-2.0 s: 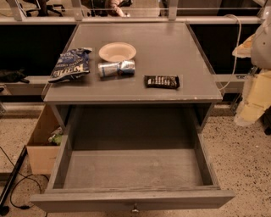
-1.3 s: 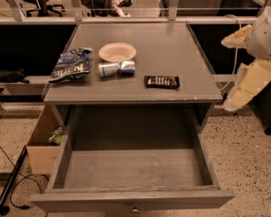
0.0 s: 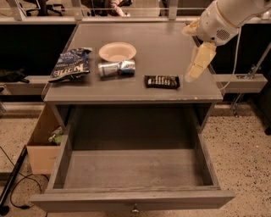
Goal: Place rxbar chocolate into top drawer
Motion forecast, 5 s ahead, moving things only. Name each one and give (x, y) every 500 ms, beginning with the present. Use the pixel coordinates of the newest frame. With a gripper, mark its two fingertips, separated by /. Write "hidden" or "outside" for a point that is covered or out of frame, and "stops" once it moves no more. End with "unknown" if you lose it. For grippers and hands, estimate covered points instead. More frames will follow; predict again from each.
robot gripper: (189, 79)/(183, 31) (186, 78)/(181, 35) (183, 83)/(181, 42) (180, 89)/(180, 50) (178, 91)/(177, 54) (175, 93)/(174, 58) (170, 93)/(171, 61) (169, 93)/(170, 62) (168, 91)/(168, 66) (167, 87)/(167, 68) (166, 83)/(166, 71)

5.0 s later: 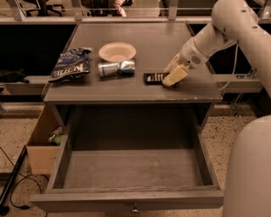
black rxbar chocolate bar: (161, 79) (166, 78) (171, 78) (178, 81) (185, 84) (192, 89) (195, 105) (193, 115) (183, 122) (169, 133) (158, 140)
robot gripper: (166, 83)/(166, 71) (171, 82)/(170, 71) (176, 81)/(174, 70) (184, 80)/(183, 71) (193, 78)/(191, 72) (201, 81)/(199, 76) (206, 99)/(203, 94) (203, 109)/(201, 104) (193, 116)/(191, 111) (178, 127)/(176, 123) (164, 135)/(163, 131)

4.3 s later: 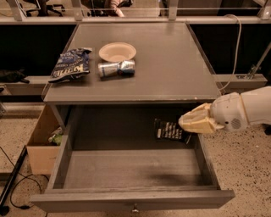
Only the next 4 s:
black rxbar chocolate bar: (173, 131) (161, 138) (156, 141) (154, 143) (152, 145) (149, 157) (145, 161) stops
robot gripper: (182, 125)/(180, 120) (169, 132)/(167, 128) (162, 135)/(161, 132) (160, 137)/(158, 134) (158, 140)/(156, 136) (154, 152)/(152, 147) (150, 156)/(149, 151) stops

